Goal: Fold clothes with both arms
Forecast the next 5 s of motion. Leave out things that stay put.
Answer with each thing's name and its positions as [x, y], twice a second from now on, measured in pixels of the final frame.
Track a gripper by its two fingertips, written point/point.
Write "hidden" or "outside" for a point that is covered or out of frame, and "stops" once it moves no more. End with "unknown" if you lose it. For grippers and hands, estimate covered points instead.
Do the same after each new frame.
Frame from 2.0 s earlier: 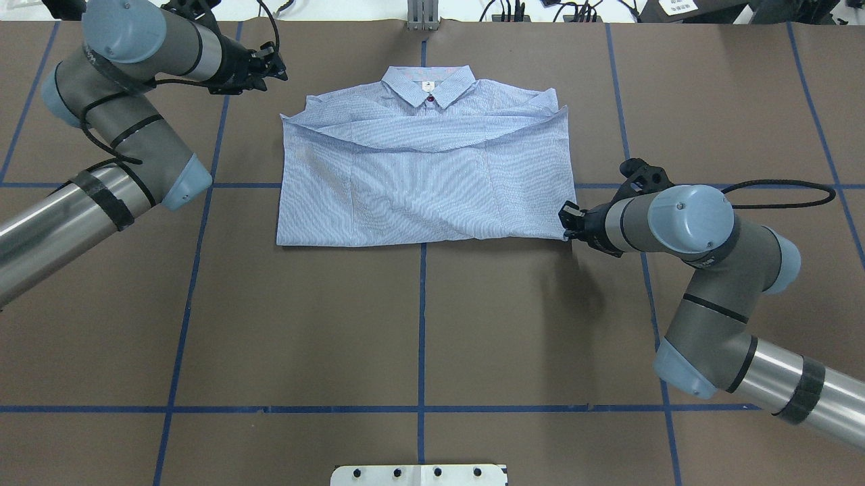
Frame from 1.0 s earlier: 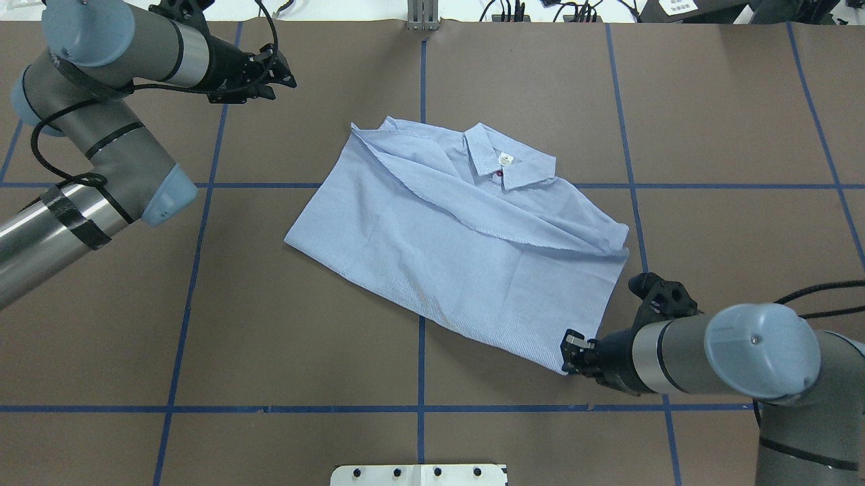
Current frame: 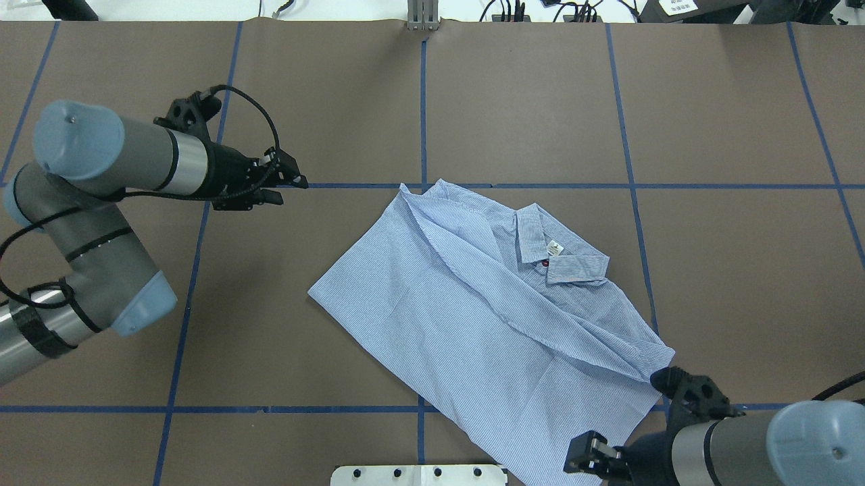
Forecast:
light blue striped shirt: [499, 332] [499, 332] [499, 332] [499, 332] [499, 332] [499, 332] [478, 308] [454, 282] [430, 255] [424, 248] [424, 248]
robot's left gripper: [284, 197]/[306, 182] [305, 257]/[328, 243] [300, 281]/[323, 267] [302, 294]/[326, 281] [311, 299]/[326, 290] [320, 294]/[321, 293] [316, 222]/[317, 222] [330, 118]/[331, 118] [340, 99]/[354, 93] [295, 127]/[317, 116] [269, 134]/[291, 123]
robot's right gripper: [568, 470]/outside [554, 342]/[601, 382] [539, 308]/[582, 348] [537, 306]/[581, 346] [537, 304]/[580, 344] [537, 303]/[581, 344] [537, 302]/[580, 343] [534, 296]/[577, 337] [498, 265]/[538, 305] [478, 279]/[523, 311] [455, 325]/[508, 338]

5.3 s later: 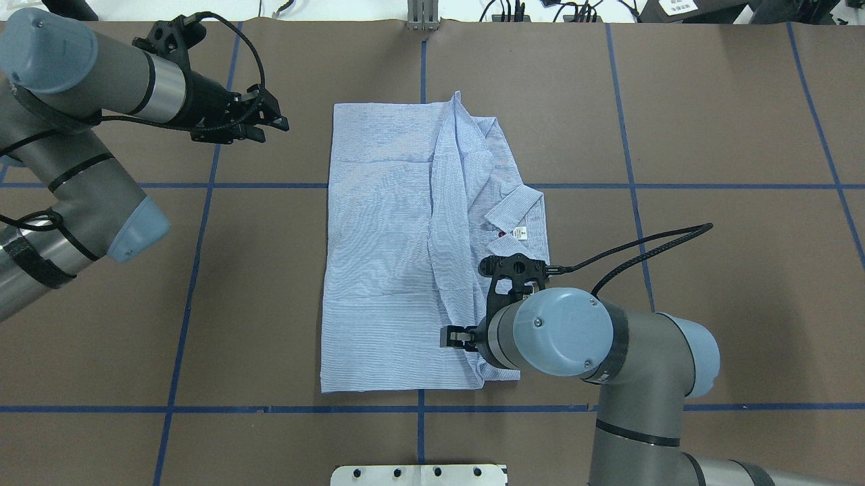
light blue striped shirt: [424, 248] [424, 248] [424, 248] [425, 250] [433, 259] stops
robot's right gripper: [456, 341]/[507, 344] [460, 355]/[500, 352] [464, 360]/[489, 358] [482, 353]/[482, 353] [519, 369]/[519, 369] [521, 381]/[522, 381] [502, 374]/[542, 379] [502, 360]/[539, 382] [501, 355]/[531, 381] [508, 355]/[537, 382] [508, 362]/[540, 391]

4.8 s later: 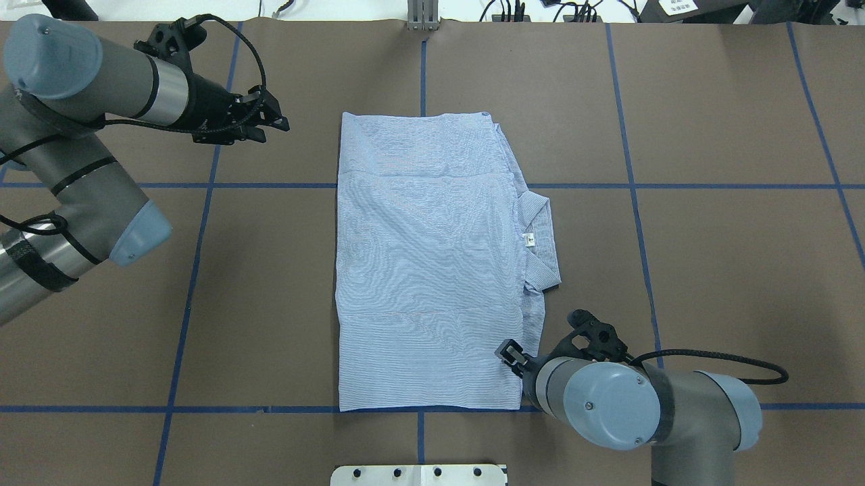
robot's left gripper: [266, 137]/[287, 126] [265, 136]/[287, 125] [265, 135]/[286, 124] [267, 141]/[289, 129] [294, 243]/[313, 227] [311, 339]/[335, 321] [320, 373]/[343, 357] [326, 401]/[348, 386] [331, 406]/[349, 394] [340, 398]/[341, 398] [347, 400]/[347, 400]
robot's right gripper: [509, 359]/[540, 386] [507, 365]/[536, 391] [516, 375]/[519, 377] stops

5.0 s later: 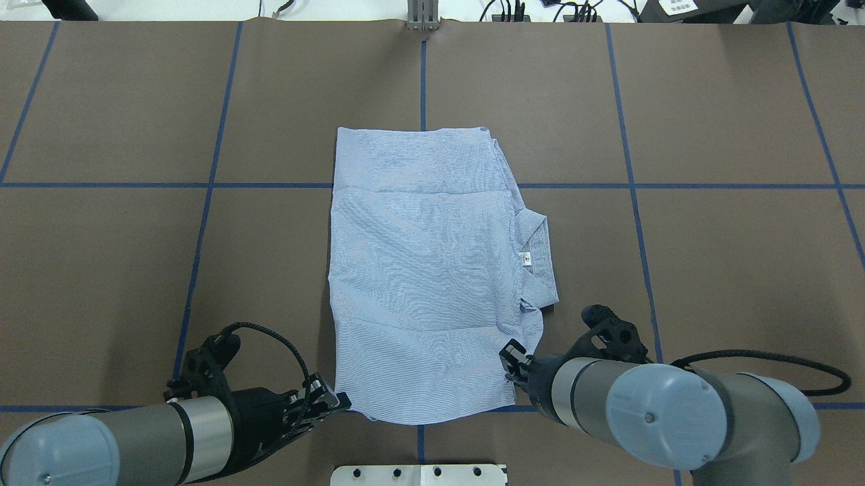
light blue striped shirt: [432, 277] [435, 291] [434, 275] [433, 253] [432, 241] [432, 230] [432, 213] [429, 200] stops
robot's left gripper: [347, 400]/[347, 399] [344, 401]/[345, 400] [337, 336]/[337, 335] [345, 257]/[345, 256] [342, 207]/[342, 207] [345, 175]/[346, 174] [350, 154]/[350, 153] [338, 118]/[346, 109] [317, 93]/[339, 70] [244, 97]/[271, 89] [97, 90]/[125, 95]
robot's right gripper: [513, 374]/[514, 376] [534, 359]/[535, 361] [520, 291]/[522, 293] [515, 243]/[517, 245] [508, 212]/[509, 214] [497, 190]/[498, 192] [494, 164]/[497, 167] [486, 108]/[510, 131] [499, 85]/[534, 118] [543, 96]/[584, 123] [636, 95]/[681, 110]

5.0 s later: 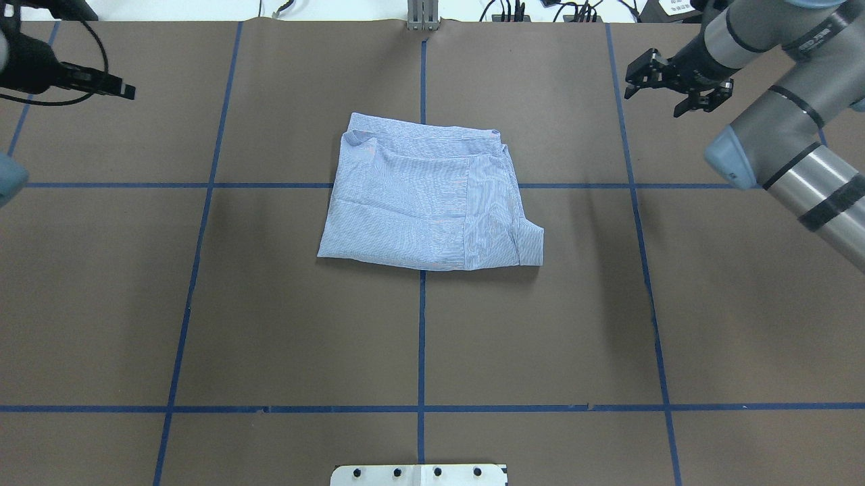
robot's left gripper: [105, 89]/[133, 94] outside outside outside outside outside outside outside outside outside outside
robot's right gripper: [630, 95]/[675, 111] [756, 95]/[803, 101] [846, 123]/outside outside outside outside [852, 184]/outside [826, 190]/outside [832, 186]/outside [827, 183]/outside [826, 179]/outside

